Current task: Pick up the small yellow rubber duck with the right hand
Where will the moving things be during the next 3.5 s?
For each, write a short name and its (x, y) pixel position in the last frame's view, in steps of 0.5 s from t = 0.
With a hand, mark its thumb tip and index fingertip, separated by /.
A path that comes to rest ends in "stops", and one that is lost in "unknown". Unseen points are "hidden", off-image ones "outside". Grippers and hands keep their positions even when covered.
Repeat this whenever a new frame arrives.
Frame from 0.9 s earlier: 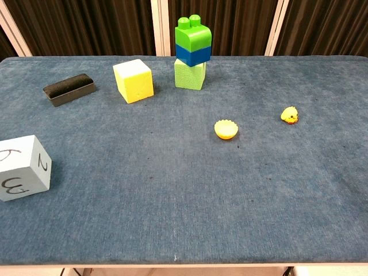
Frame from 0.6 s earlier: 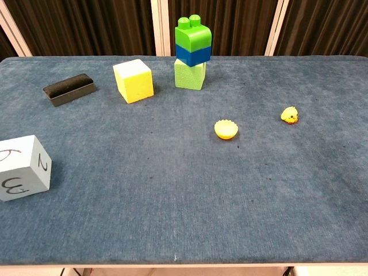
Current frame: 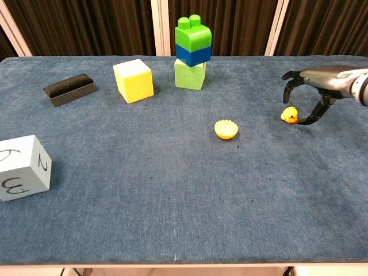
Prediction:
small yellow rubber duck: (290, 115) (290, 113) (287, 105) (247, 112) (229, 119) (227, 124) stops
right robot hand: (298, 122)/(285, 102) (291, 122)/(284, 111) (289, 113)/(282, 102) (250, 121)/(240, 110) (232, 128)/(222, 117) (241, 115)/(223, 91) (251, 99)/(225, 62) outside

